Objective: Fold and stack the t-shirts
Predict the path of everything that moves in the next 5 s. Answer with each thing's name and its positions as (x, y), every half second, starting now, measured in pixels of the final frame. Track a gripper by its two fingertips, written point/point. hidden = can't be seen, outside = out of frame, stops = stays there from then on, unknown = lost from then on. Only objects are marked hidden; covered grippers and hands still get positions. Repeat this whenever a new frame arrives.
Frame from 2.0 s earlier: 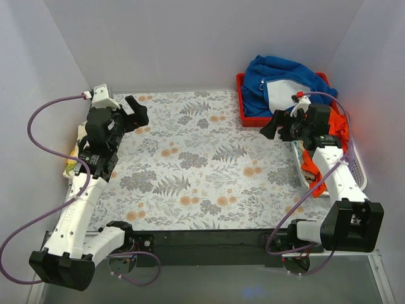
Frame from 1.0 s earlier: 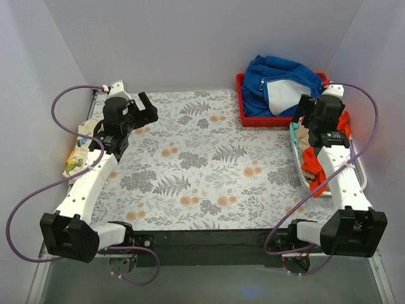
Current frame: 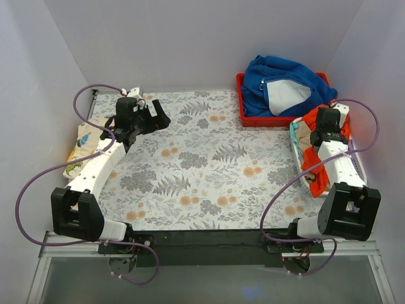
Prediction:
orange t-shirt: (324, 149) (312, 141) (298, 133) (232, 154) (201, 170) (199, 180) (201, 186) (201, 186) (201, 186) (199, 177) (182, 166)
robot's left gripper: (150, 126)/(170, 120) (151, 126)/(170, 120) (150, 125)/(169, 119) (141, 122)/(161, 113) (134, 120)/(155, 111) (139, 129)/(160, 120) (149, 146)/(168, 138) (155, 172)/(172, 164) (161, 177)/(175, 171) (170, 155)/(171, 154) (149, 107)/(150, 107)
robot's right gripper: (326, 143)/(327, 143) (317, 122)/(317, 122) (281, 101)/(281, 101) (214, 105)/(214, 105) (176, 150)/(176, 150) (202, 198)/(203, 195) (216, 158)/(233, 151) (217, 159)/(233, 152) (219, 163)/(234, 156) (226, 170)/(241, 164) (229, 168)/(242, 163)

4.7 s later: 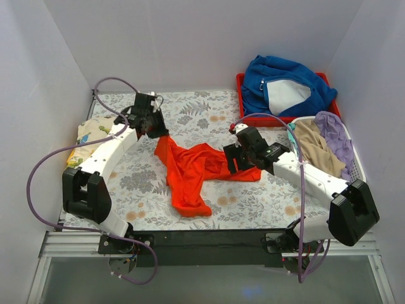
orange t-shirt: (199, 171) (171, 162) (157, 157) (157, 157) (157, 157) (161, 147) (169, 136) (177, 143) (185, 163) (214, 147) (221, 153)
robot's left gripper: (167, 133)/(168, 133) (139, 110)/(141, 110) (138, 112)/(140, 111) (140, 109)/(141, 109) (140, 110)/(141, 110) (119, 100)/(121, 99) (89, 100)/(91, 99) (79, 101)/(81, 101) (116, 119)/(117, 118) (151, 134)/(159, 129) (152, 130)/(168, 121)
robot's right gripper: (229, 168)/(244, 162) (227, 169)/(240, 165) (210, 161)/(222, 159) (189, 155)/(199, 156) (184, 156)/(185, 156) (204, 138)/(204, 138) (240, 107)/(240, 107) (273, 94)/(273, 94) (241, 97)/(241, 97) (240, 83)/(240, 83) (212, 80)/(212, 80)

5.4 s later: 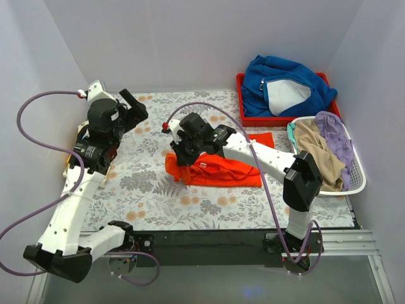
orange t-shirt: (223, 165) (216, 168) (216, 168) (216, 168) (216, 168) (215, 167) (210, 160) (204, 154) (199, 152) (194, 153) (189, 154)
robot's left gripper: (124, 117)/(144, 105) (153, 121)/(171, 114) (202, 153)/(216, 151) (209, 172)/(225, 175) (213, 167)/(225, 169) (224, 174)/(227, 175) (214, 119)/(215, 119) (148, 96)/(150, 96) (117, 109)/(118, 108) (121, 113)/(123, 113) (122, 114)/(123, 113)
robot's right gripper: (178, 163)/(178, 163) (206, 141)/(225, 128) (253, 139)/(276, 137) (250, 144)/(272, 141) (249, 145)/(271, 142) (250, 145)/(271, 143) (258, 144)/(280, 144) (248, 152)/(268, 151) (245, 153)/(264, 152) (229, 147)/(244, 147) (225, 150)/(231, 150)

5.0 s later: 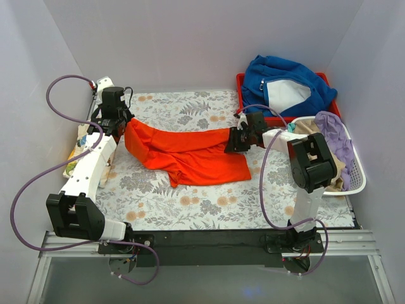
orange t-shirt: (189, 154) (185, 147) (184, 153) (188, 157) (190, 156) (190, 161) (190, 165) (190, 165) (190, 165) (188, 162) (187, 160)
robot's left gripper: (122, 114)/(123, 113) (120, 112)/(121, 111) (84, 112)/(86, 111) (102, 98)/(104, 97) (120, 135)/(124, 133) (123, 113)/(131, 110) (147, 129)/(154, 126) (149, 131)/(157, 129) (154, 133)/(155, 133) (151, 104)/(152, 104) (136, 106)/(137, 105)
robot's right gripper: (225, 151)/(230, 151) (235, 149)/(235, 149) (260, 137)/(260, 137) (253, 126)/(253, 126) (250, 148)/(250, 148) (243, 142)/(243, 142) (245, 146)/(256, 142) (244, 147)/(256, 143) (248, 149)/(260, 146) (248, 159)/(261, 158) (237, 150)/(249, 149)

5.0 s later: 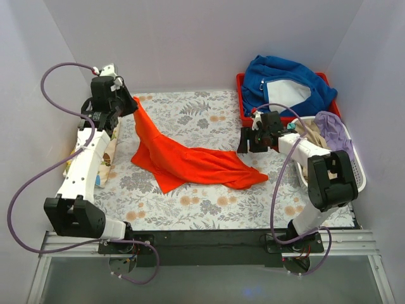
orange t-shirt: (187, 160) (189, 163) (191, 161) (192, 153) (189, 155) (172, 185) (155, 214) (188, 198) (192, 189) (189, 182) (189, 181)
robot's left gripper: (135, 103)/(136, 103) (138, 126)/(139, 125) (138, 129)/(139, 128) (133, 128)/(134, 128) (101, 108)/(103, 107) (58, 130)/(59, 129) (7, 163)/(8, 163) (127, 113)/(128, 112) (133, 111)/(134, 111) (146, 108)/(149, 107) (147, 116)/(152, 114)
robot's right gripper: (238, 151)/(250, 150) (225, 146)/(235, 146) (225, 152)/(227, 152) (231, 138)/(231, 138) (254, 125)/(254, 125) (297, 134)/(297, 134) (290, 141)/(290, 141) (250, 153)/(250, 153) (254, 145)/(254, 145) (256, 136)/(256, 136) (254, 131)/(267, 130)

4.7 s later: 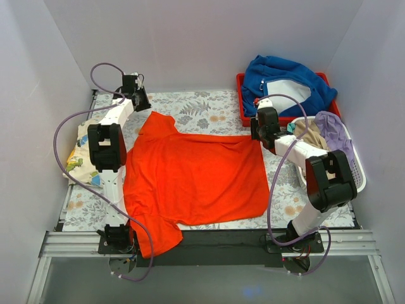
robot's left gripper: (146, 108)/(150, 107) (151, 122)/(156, 120) (151, 114)/(152, 113) (144, 105)/(145, 104) (143, 98)/(145, 97) (152, 111)/(154, 110) (155, 114)/(157, 113) stops
robot's right gripper: (255, 132)/(263, 131) (251, 129)/(264, 128) (238, 140)/(245, 139) (238, 164)/(243, 164) (242, 190)/(249, 189) (258, 153)/(275, 156) (266, 159)/(278, 162) (258, 160)/(267, 163) (261, 163)/(262, 164) (265, 157)/(265, 157) (273, 145)/(273, 145)

